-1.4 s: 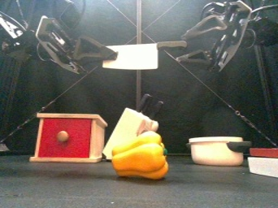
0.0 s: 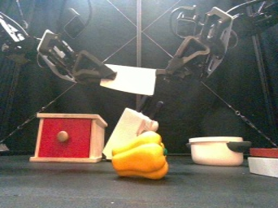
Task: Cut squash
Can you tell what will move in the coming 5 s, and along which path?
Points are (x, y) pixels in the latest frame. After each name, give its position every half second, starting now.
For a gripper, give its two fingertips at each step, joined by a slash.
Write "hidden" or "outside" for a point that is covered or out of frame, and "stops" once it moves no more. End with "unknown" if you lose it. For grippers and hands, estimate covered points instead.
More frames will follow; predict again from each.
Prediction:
toy cleaver with white blade: (136, 79) (137, 80) (135, 68) (135, 70) (136, 76) (137, 83) (135, 92) (135, 101) (137, 105) (136, 110) (137, 119)
left gripper: (116, 76)/(114, 75) (117, 77)/(115, 75) (115, 64)/(113, 64) (112, 66)/(110, 64) (110, 71)/(108, 70) (108, 80)/(106, 78) (103, 90)/(102, 89) (101, 99)/(100, 97) (104, 103)/(102, 101) (103, 108)/(102, 107) (104, 117)/(103, 115)
right gripper: (167, 73)/(166, 79) (168, 77)/(167, 82) (168, 66)/(167, 69) (173, 67)/(171, 71) (181, 72)/(177, 78) (187, 76)/(183, 83) (191, 85)/(186, 91) (194, 92)/(188, 99) (195, 96)/(189, 103) (194, 101)/(189, 108) (193, 112)/(189, 117)

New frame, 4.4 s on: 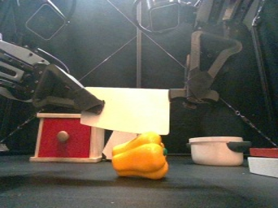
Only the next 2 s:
toy cleaver with white blade: (136, 108) (136, 118) (139, 124) (141, 132) (138, 145)
yellow toy bell pepper: (141, 157) (141, 156) (141, 157) (136, 160) (109, 171)
left gripper: (103, 107)/(102, 105) (104, 116)/(103, 114) (106, 122)/(104, 121) (107, 130)/(106, 128) (106, 142)/(105, 141)
right gripper: (194, 99)/(189, 106) (192, 111)/(188, 116) (196, 120)/(191, 124) (198, 129)/(194, 133) (195, 141)/(192, 143)

